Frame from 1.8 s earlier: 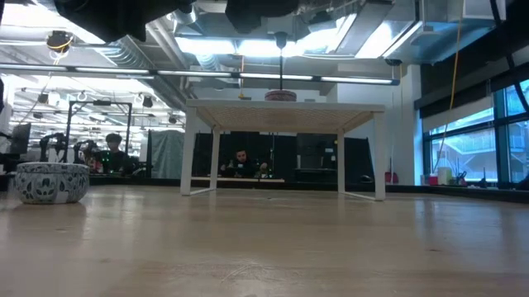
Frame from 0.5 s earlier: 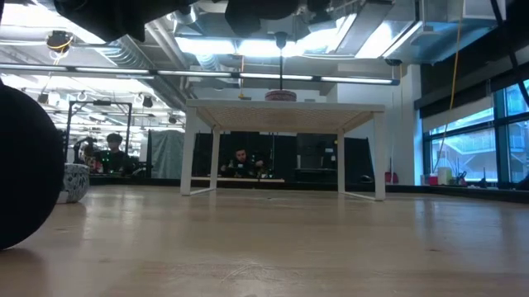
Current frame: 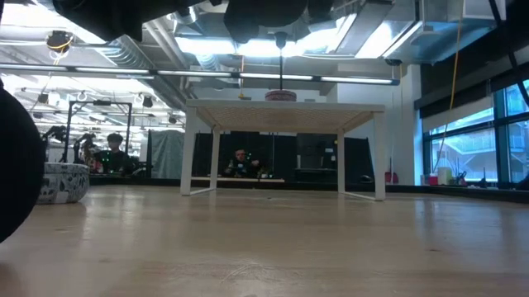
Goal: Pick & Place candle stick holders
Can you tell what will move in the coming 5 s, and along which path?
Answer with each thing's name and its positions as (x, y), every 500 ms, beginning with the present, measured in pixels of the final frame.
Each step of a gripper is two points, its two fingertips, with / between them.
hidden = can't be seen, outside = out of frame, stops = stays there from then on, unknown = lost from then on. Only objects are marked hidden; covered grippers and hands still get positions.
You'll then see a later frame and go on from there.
black candlestick holder: hidden hidden hidden (355, 45) (345, 44) (341, 48) (339, 55) (339, 62) (339, 65) (336, 65) (332, 66)
robot's left gripper: outside (291, 3)/outside (259, 2)/outside outside (244, 3)/outside (244, 10)/outside (243, 13)/outside (244, 13)/outside (243, 23)/(254, 6) stops
robot's right gripper: outside outside (289, 12)/(289, 12) (339, 35)/(339, 36) (358, 43)/(359, 43) (327, 52)/(327, 52) (325, 56)/(325, 56) (324, 64)/(324, 64) (325, 65)/(325, 66) (323, 63)/(323, 63) (316, 69)/(316, 69)

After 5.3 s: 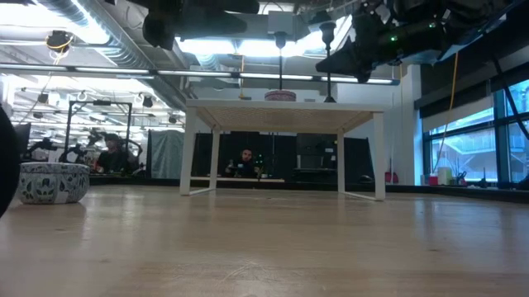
robot's left gripper: (244, 24)/(254, 7) (244, 24)/(254, 7) (244, 24)/(254, 8) (244, 24)/(254, 8) (244, 25)/(254, 8) (244, 25)/(254, 8) (245, 24)/(255, 7) (246, 25)/(256, 8) (250, 25)/(260, 8) (255, 8)/outside outside
robot's right gripper: (316, 69)/(316, 70) (317, 74)/(318, 75) (320, 67)/(320, 68) (321, 69)/(322, 70) (323, 67)/(324, 68) (322, 63)/(324, 71) (333, 45)/(336, 55) (358, 17)/(358, 32) outside outside outside

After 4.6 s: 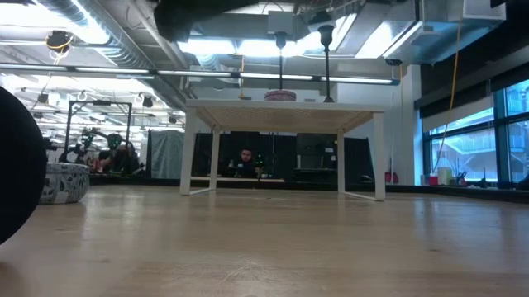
blue and white patterned ceramic holder: (52, 182) (52, 182) (52, 182) (52, 182) (52, 182) (52, 182) (52, 182) (69, 178) (100, 182) (122, 184) (122, 184)
robot's left gripper: outside outside outside outside (73, 84)/(62, 61) (36, 133)/(37, 122) (46, 139)/(51, 128) (50, 159)/(44, 146) (51, 190)/(48, 185) (64, 178)/(61, 171) (68, 180)/(68, 174)

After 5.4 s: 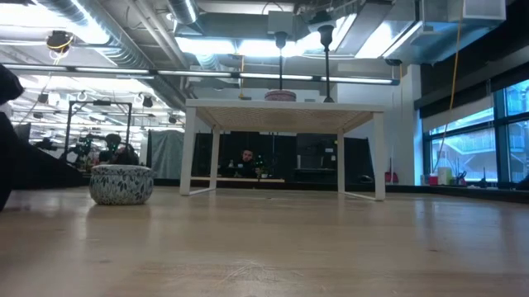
blue and white patterned ceramic holder: (122, 184) (122, 184) (134, 184) (158, 185) (195, 187) (218, 188) (226, 188) (234, 189) (239, 190) stops
robot's left gripper: (79, 181)/(79, 178) (91, 189)/(95, 189) (108, 189)/(116, 193) (142, 190)/(151, 198) (179, 185)/(188, 194) (205, 184)/(211, 190) (211, 184)/(215, 194) (221, 180)/(222, 187) (224, 176)/(222, 180) (225, 194)/(224, 202) (238, 200)/(239, 207)
robot's right gripper: outside outside outside outside outside outside outside (305, 74)/(296, 86) (295, 145)/(287, 150) (282, 159)/(277, 162) (274, 182)/(272, 180)

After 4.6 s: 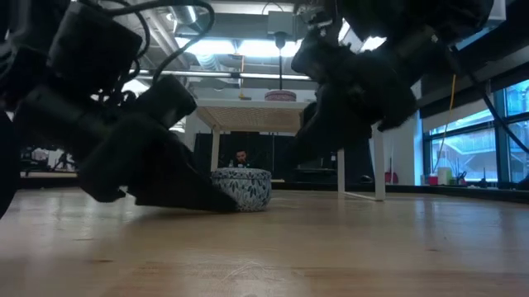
blue and white patterned ceramic holder: (241, 190) (240, 187) (240, 185) (239, 185) (236, 188) (228, 188) (219, 187) (207, 164) (195, 107) (202, 66) (222, 68)
robot's left gripper: (231, 199)/(230, 205) (239, 200)/(240, 206) (240, 200)/(241, 206) (244, 202)/(245, 207) (251, 206)/(255, 214) (250, 213)/(254, 219) (247, 214)/(251, 216) (234, 201)/(232, 198) (223, 116)/(224, 97) (214, 89)/(219, 70) (236, 86)/(242, 74)
robot's right gripper: (281, 163)/(277, 165) (272, 187)/(270, 184) (258, 174)/(258, 175) (258, 174)/(258, 175) (257, 172)/(257, 174) (258, 172)/(257, 174) (263, 175)/(259, 178) outside/(286, 23) outside outside outside

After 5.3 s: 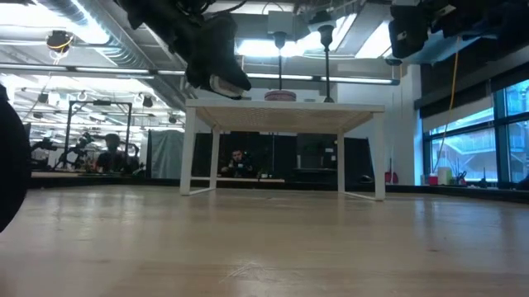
blue and white patterned ceramic holder: (228, 83) (233, 87) (236, 91) stops
robot's left gripper: (239, 96)/(247, 88) (243, 97)/(251, 89) (247, 107)/(256, 100) (247, 109)/(257, 102) (246, 109)/(256, 103) (246, 105)/(255, 99) (240, 94)/(249, 87) (243, 91)/(251, 83) (246, 72)/(256, 63) (253, 22)/(261, 4) outside

